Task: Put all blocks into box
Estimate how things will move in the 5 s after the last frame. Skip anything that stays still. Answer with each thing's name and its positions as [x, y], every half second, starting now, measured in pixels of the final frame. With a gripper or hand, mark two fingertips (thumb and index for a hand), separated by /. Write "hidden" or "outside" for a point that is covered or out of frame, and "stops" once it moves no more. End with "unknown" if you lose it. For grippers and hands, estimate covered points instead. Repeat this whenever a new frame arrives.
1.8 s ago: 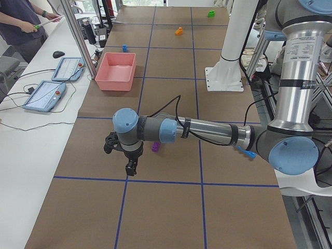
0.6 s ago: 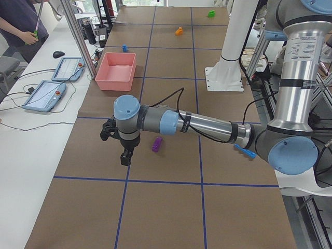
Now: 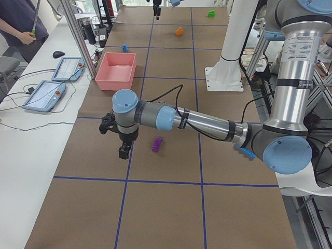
orange block: [179, 32] [179, 32] [179, 32] [179, 32] [179, 32] [176, 27] [172, 22] [161, 20] [149, 18] [138, 16] [131, 19]
robot's left gripper: [127, 156]/[134, 140] [128, 155]/[134, 139] [127, 155]/[134, 139] [127, 154]/[134, 138] [129, 152]/[135, 135] [128, 148]/[134, 131] [136, 140]/[142, 125] [146, 148]/[145, 132] [150, 148]/[143, 134] [154, 144]/[143, 133] [159, 143]/[147, 134]
robot's right gripper: [158, 24]/[156, 20] [169, 30]/[166, 26] [178, 32]/[174, 28] [180, 32]/[176, 28] [180, 33]/[178, 31] [180, 31]/[179, 30] [174, 24]/[173, 23] [160, 18]/[160, 18] [148, 15]/[149, 14] [139, 17]/[140, 16] [130, 19]/[132, 18]

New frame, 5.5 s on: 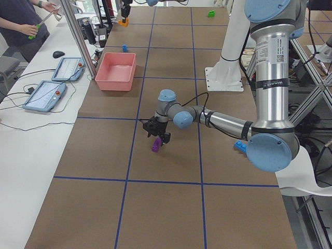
orange block: [123, 22] [115, 27] [109, 32] [109, 37] [113, 47] [118, 57] [121, 63] [122, 67] [123, 70] stops
purple block: [157, 144] [157, 144] [157, 143] [156, 138] [148, 125] [140, 112] [132, 96] [123, 76] [116, 60] [113, 58] [114, 66]
green-handled reacher tool: [45, 21] [44, 23] [44, 25] [46, 25] [50, 28] [54, 30] [56, 31] stops
hand on the left: [36, 27]/[38, 31] [35, 31]/[37, 36] [35, 33]/[37, 39] [39, 31]/[41, 37] [43, 35]/[46, 40] [47, 38]/[50, 44] [47, 43]/[49, 49] [40, 49]/[39, 54] [30, 56]/[28, 61] [11, 64]/[10, 69] outside
hand on the right: [55, 6]/[57, 10] [56, 11]/[56, 16] [56, 15]/[57, 20] [57, 17]/[57, 21] [54, 21]/[56, 24] [52, 25]/[54, 27] [50, 27]/[54, 29] [51, 29]/[54, 30] [51, 31]/[54, 32] [50, 35]/[54, 34] [50, 36]/[54, 35]
robot's left gripper: [161, 148]/[149, 140] [162, 151]/[150, 144] [160, 151]/[151, 145] [159, 142]/[155, 139] [156, 131]/[152, 128] [143, 116]/[139, 113] [131, 100]/[128, 97] [125, 75]/[121, 72] [117, 62]/[113, 58] [115, 62]/[111, 59] [116, 69]/[113, 66]
robot's right gripper: [119, 25]/[121, 24] [112, 29]/[113, 28] [109, 33]/[111, 31] [109, 38]/[110, 36] [110, 48]/[111, 47] [117, 60]/[118, 57] [121, 64]/[123, 61] [117, 54]/[120, 48] [116, 39]/[118, 33] [119, 39]/[120, 33] [124, 44]/[124, 38]

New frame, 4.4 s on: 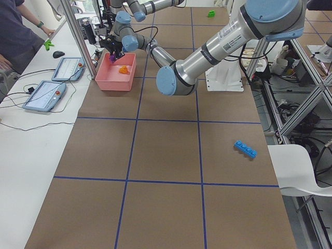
purple block: [113, 57] [114, 65] [114, 73] [115, 77] stops
small blue block: hidden hidden hidden hidden hidden hidden [121, 44] [120, 41] [119, 36] [117, 40] [114, 49]
robot's left gripper: [115, 61]/[111, 58] [116, 68]/[113, 65] [117, 71]/[113, 67] [120, 72]/[113, 65] [123, 71]/[115, 62] [129, 68]/[122, 60] [145, 81]/[139, 72] [156, 100]/[151, 91] [168, 114]/[166, 105] [181, 126]/[181, 115] [197, 134]/[198, 122]
robot's right gripper: [118, 39]/[119, 33] [123, 43]/[124, 37] [126, 48]/[126, 41] [126, 50]/[126, 43] [124, 50]/[124, 44] [124, 49]/[124, 46] [122, 47]/[122, 45] [119, 40]/[119, 38] [118, 35]/[118, 33] [116, 38]/[117, 36] [115, 53]/[116, 51]

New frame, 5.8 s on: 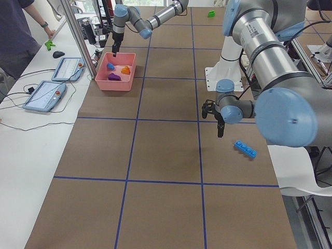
robot's left gripper: [220, 137]/[221, 125] [226, 138]/[228, 126] [229, 144]/[231, 132] [232, 145]/[234, 133] [233, 147]/[235, 135] [234, 149]/[236, 137] [235, 151]/[237, 139] [237, 150]/[239, 140] [238, 148]/[239, 143] [237, 145]/[238, 141] [237, 134]/[237, 130]
robot's right gripper: [114, 57]/[117, 52] [115, 52]/[119, 46] [127, 42]/[130, 36] [140, 34]/[141, 27] [143, 31]/[144, 24] [144, 28]/[144, 20] [149, 21]/[148, 14] [151, 14]/[150, 8] [151, 11]/[150, 5] [151, 9]/[149, 3] [151, 8]/[149, 2]

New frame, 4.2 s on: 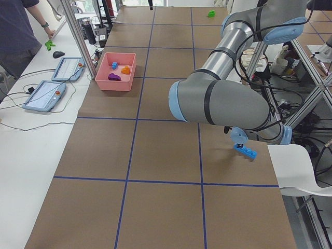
long blue block: [245, 151] hidden hidden hidden hidden hidden hidden hidden [145, 67] [123, 62] [101, 56]
robot's left gripper: [238, 147]/[238, 143] [237, 143]/[238, 139] [236, 129]/[236, 125] [230, 112]/[230, 108] [223, 100]/[222, 96] [210, 92]/[209, 88] [188, 89]/[187, 85] [170, 81]/[169, 76] [149, 70]/[147, 66] [125, 63]/[123, 59] [101, 59]/[99, 55]
robot's right gripper: [151, 10]/[149, 4] [151, 8]/[149, 2] [151, 8]/[150, 2] [154, 6]/outside [163, 2]/outside [171, 3]/outside [178, 4]/outside [183, 5]/[180, 1] [189, 7]/[186, 3] [195, 9]/[191, 5] [201, 10]/[197, 6]

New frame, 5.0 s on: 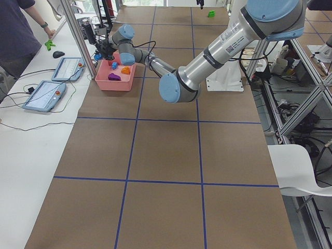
long blue block: [101, 56] [95, 61] [105, 67] [107, 73] [107, 77] [107, 77] [107, 77] [107, 77] [107, 77] hidden hidden
robot's left gripper: [102, 59]/[99, 55] [93, 64]/[90, 61] [105, 69]/[102, 65] [110, 74]/[103, 64] [109, 72]/[102, 61] [109, 70]/[102, 59] [110, 70]/[102, 59] [110, 68]/[103, 57] [111, 70]/[104, 58] [115, 69]/[107, 58] [118, 79]/[112, 68]
robot's right gripper: [201, 10]/[197, 6] [206, 11]/[202, 7] [207, 11]/[204, 8] [209, 12]/[205, 8] [211, 13]/[207, 9] [212, 14]/[208, 11] [211, 14]/[209, 12] [209, 14]/[207, 12] [206, 12]/[204, 11] [189, 5]/[188, 4] outside

